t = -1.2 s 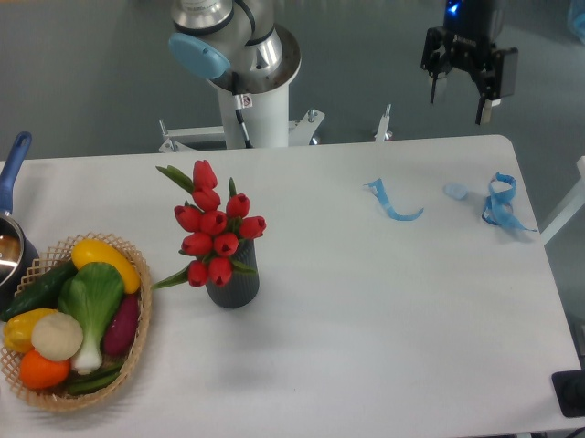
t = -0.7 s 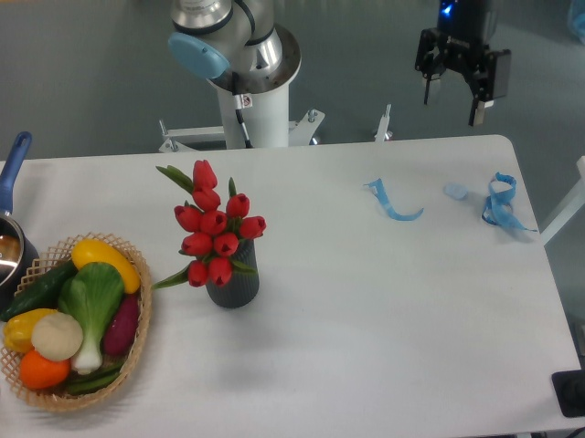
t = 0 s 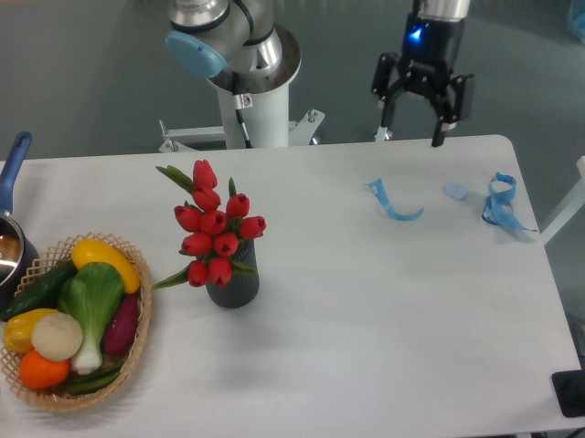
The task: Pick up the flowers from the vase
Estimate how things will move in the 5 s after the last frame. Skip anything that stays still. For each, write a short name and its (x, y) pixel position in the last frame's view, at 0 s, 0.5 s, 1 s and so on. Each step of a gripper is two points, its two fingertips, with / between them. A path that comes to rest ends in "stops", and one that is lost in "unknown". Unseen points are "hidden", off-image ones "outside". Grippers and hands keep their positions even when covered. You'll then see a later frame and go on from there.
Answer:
red tulip bouquet: (215, 230) (215, 230) (215, 230) (215, 230) (215, 230) (213, 230) (209, 228) (210, 225) (208, 211) (200, 176) (234, 149)
gripper: (432, 144)/(384, 127) (382, 170)/(330, 148) (305, 201)/(260, 168) (272, 218)/(233, 183) (252, 246)/(218, 208) (234, 256)/(203, 216) (224, 255)/(205, 231) (227, 252)/(212, 234) (221, 237)/(202, 218) (213, 208)/(191, 189) (248, 185)/(220, 167)

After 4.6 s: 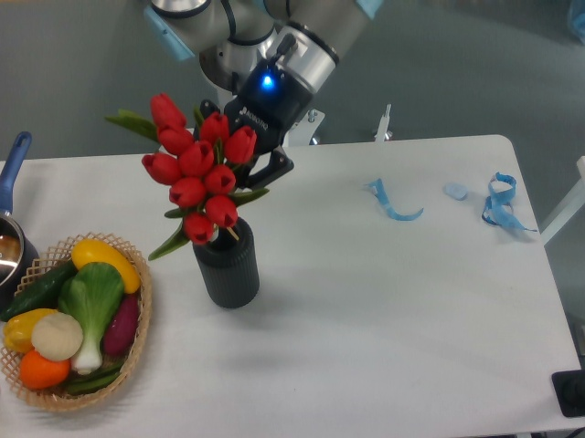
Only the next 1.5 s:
red tulip bouquet: (199, 172) (239, 146) (362, 149) (432, 172)
gripper: (213, 205)/(190, 186) (252, 184)/(224, 166) (355, 176)/(323, 162) (431, 204)/(399, 193)

